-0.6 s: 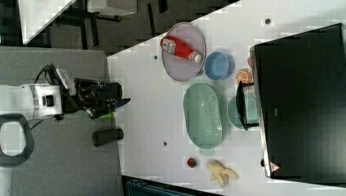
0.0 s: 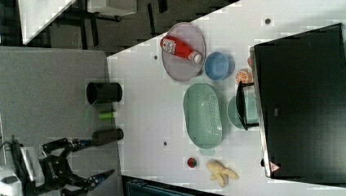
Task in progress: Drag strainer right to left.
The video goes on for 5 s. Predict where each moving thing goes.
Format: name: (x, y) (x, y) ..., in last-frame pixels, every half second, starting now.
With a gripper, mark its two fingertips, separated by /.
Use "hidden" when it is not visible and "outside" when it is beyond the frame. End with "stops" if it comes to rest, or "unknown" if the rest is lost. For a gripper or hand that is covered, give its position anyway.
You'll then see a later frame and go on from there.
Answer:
green oval strainer: (203, 116) (203, 116) (203, 116) (203, 116) (201, 116) (196, 115) (189, 115) (178, 115) (167, 115) (157, 117) (148, 119)
black robot gripper: (101, 142)/(115, 171) (136, 128)/(146, 154) (172, 114)/(178, 138) (198, 108)/(202, 130) (202, 111)/(205, 131) (195, 110)/(198, 130) (186, 109)/(188, 129) (176, 109)/(177, 128) (166, 108)/(167, 127) (158, 112)/(158, 129) (148, 114)/(149, 132)

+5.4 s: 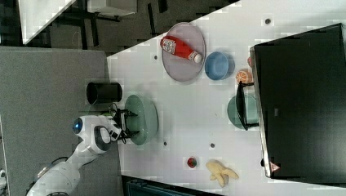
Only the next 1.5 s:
black robot gripper: (138, 115)/(139, 132) (128, 113)/(131, 122) (118, 111)/(123, 113) (112, 110)/(119, 108)

